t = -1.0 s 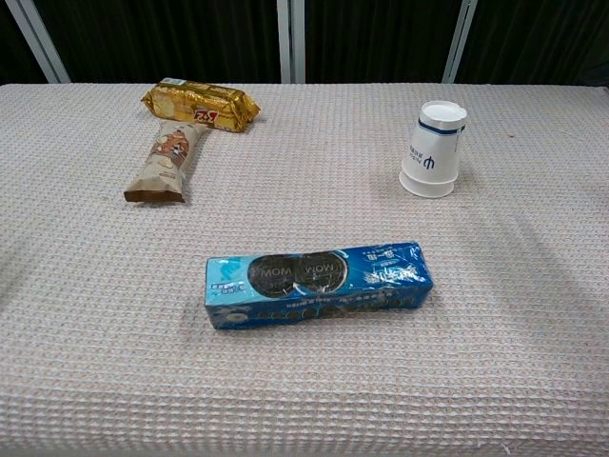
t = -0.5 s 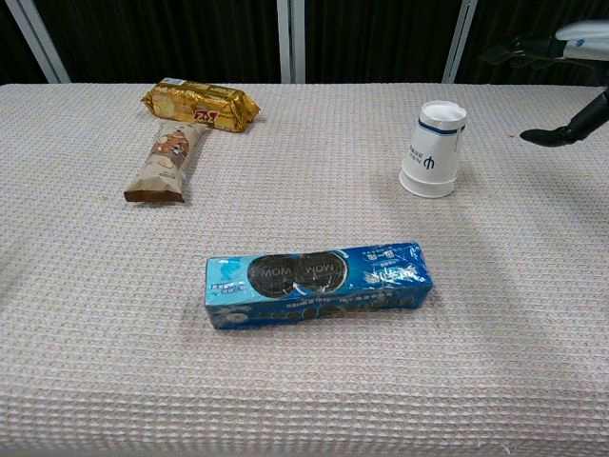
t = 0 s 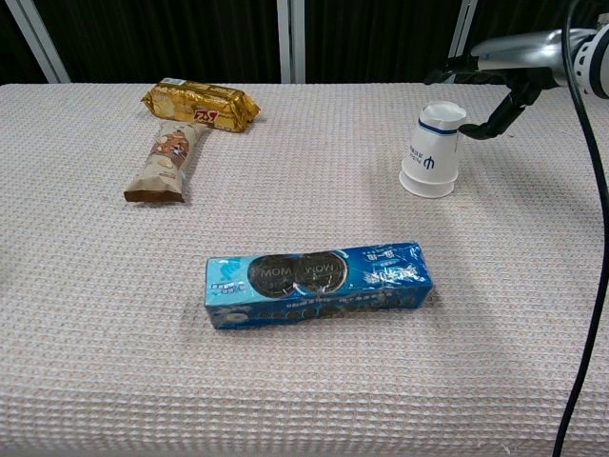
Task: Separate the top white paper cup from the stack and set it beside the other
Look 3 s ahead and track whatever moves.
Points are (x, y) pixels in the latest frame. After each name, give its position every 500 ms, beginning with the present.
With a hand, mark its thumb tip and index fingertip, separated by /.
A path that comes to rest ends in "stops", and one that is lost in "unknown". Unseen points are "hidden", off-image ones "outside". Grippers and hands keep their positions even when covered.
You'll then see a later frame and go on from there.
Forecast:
white paper cup: (435, 144) (435, 144) (441, 120) (436, 63) (383, 114) (383, 153) (377, 158)
robot hand: (460, 129)/(425, 81) (452, 130)/(423, 103) (460, 103)/(433, 77) (462, 42)/(434, 11) (401, 97)/(376, 68) (406, 133)/(379, 99) (414, 132)/(382, 86)

